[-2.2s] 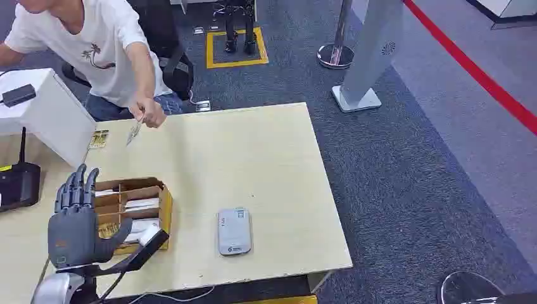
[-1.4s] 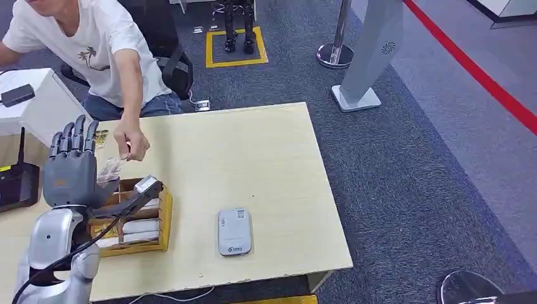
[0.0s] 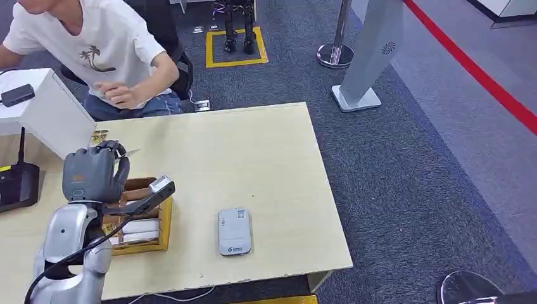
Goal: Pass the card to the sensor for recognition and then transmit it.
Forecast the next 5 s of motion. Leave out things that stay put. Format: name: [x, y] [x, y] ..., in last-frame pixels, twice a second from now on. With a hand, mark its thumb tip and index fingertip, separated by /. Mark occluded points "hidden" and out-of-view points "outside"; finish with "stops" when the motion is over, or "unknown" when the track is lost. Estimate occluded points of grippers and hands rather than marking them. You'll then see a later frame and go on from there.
pale printed card: [125, 155] [156, 157] [194, 175] [205, 192] [215, 207] [225, 213] [236, 220] [242, 225] [241, 228] [241, 228] [212, 205]
robot hand: [125, 159]/[123, 152] [158, 160]/[156, 154] [202, 178]/[202, 171] [212, 195]/[212, 189] [221, 210]/[221, 203] [229, 215]/[229, 208] [238, 222]/[238, 215] [243, 228]/[243, 221] [242, 230]/[241, 224] [242, 231]/[241, 224] [213, 208]/[212, 201]
human hand: [97, 85]/[102, 93] [92, 134]/[91, 145] [91, 132]/[90, 144] [92, 132]/[90, 144] [92, 132]/[90, 144] [91, 132]/[90, 144] [92, 133]/[90, 144] [93, 133]/[91, 144] [93, 133]/[91, 144] [93, 133]/[91, 144] [96, 127]/[95, 138]

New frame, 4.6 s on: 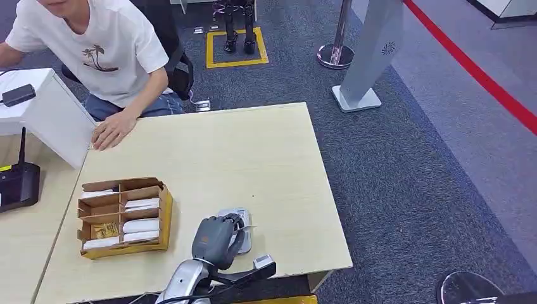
pale printed card: [241, 228] [205, 199] [169, 170] [102, 113] [71, 102] [75, 95] hidden hidden [98, 138] stops
robot hand: [242, 231]/[241, 224] [206, 202]/[205, 195] [170, 173]/[169, 166] [103, 117]/[99, 109] [72, 107]/[69, 97] [83, 118]/[65, 88] [110, 141]/[95, 96] [133, 171]/[119, 115] [149, 205]/[131, 150] [160, 226]/[135, 170] [120, 256]/[117, 202]
human hand: [93, 133]/[91, 144] [96, 126]/[96, 137] [100, 118]/[100, 129] [110, 114]/[121, 139] [79, 96]/[76, 106] [78, 90]/[70, 100] [95, 109]/[93, 118] [102, 122]/[104, 133] [96, 129]/[98, 140] [95, 131]/[95, 142] [96, 125]/[95, 142]

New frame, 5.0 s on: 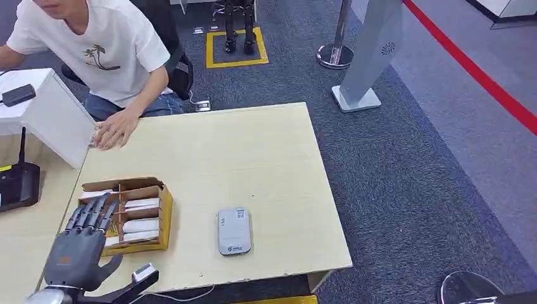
robot hand: [120, 256]/[117, 202] [108, 259]/[112, 206] [114, 258]/[117, 203] [121, 260]/[120, 205] [124, 269]/[119, 214] [131, 260]/[128, 205] [135, 256]/[132, 202] [137, 260]/[134, 206] [134, 254]/[133, 218] [130, 246]/[130, 233] [129, 240]/[129, 231]

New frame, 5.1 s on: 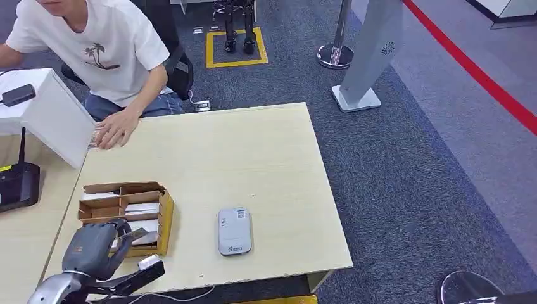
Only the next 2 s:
gold card: [133, 236] [110, 198] [90, 172] [70, 146] [55, 125]
robot hand: [128, 238]/[128, 229] [107, 202]/[104, 195] [86, 177]/[84, 170] [66, 153]/[63, 144] [50, 133]/[47, 124]
human hand: [96, 125]/[95, 143] [96, 125]/[95, 143] [82, 123]/[83, 138] [67, 122]/[70, 133] [56, 120]/[60, 129]

